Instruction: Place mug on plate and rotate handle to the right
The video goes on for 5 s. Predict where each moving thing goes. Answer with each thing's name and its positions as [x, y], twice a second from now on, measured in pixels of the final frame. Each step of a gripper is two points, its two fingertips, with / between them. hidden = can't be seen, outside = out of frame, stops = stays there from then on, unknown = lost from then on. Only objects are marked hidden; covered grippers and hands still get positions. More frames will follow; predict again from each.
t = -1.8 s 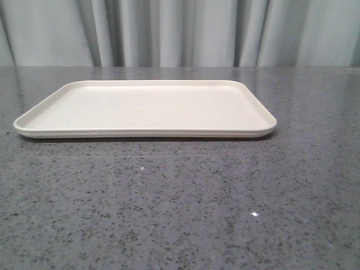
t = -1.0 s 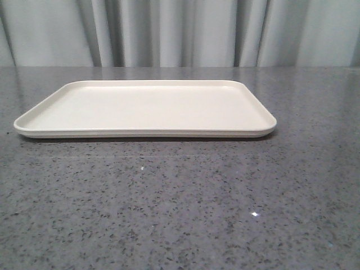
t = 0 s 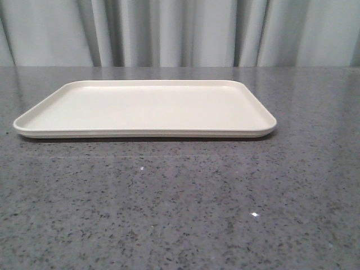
white smiley mug with black handle: hidden hidden hidden hidden hidden [34, 12] [117, 45] [124, 58] [132, 71] [138, 81] [141, 85]
left gripper: outside outside outside outside outside outside [97, 27]/[88, 28] [106, 43]/[97, 43] [115, 59]/[105, 58] [123, 68]/[108, 67] [128, 43]/[104, 42]

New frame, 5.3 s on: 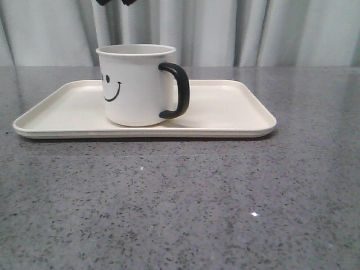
white smiley mug with black handle: [141, 85] [141, 85] [141, 85] [141, 85] [141, 85] [141, 85] [140, 85] [136, 79] [147, 30] [162, 11] [165, 30]
right gripper: outside outside outside outside [172, 1]/[197, 17] [159, 34]/[186, 49] [143, 52]/[173, 63] [140, 57]/[161, 63] outside outside outside

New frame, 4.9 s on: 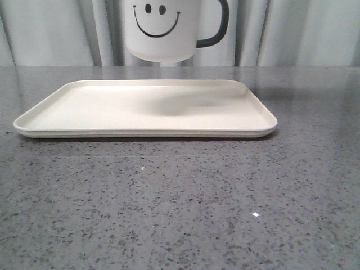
white smiley mug with black handle: [168, 24] [154, 54] [154, 75] [154, 80] [154, 80] [154, 81] stops
right gripper: outside [145, 34]/[152, 36] [146, 56]/[153, 58] [146, 61]/[153, 63] [146, 61]/[154, 63] outside outside outside outside outside outside

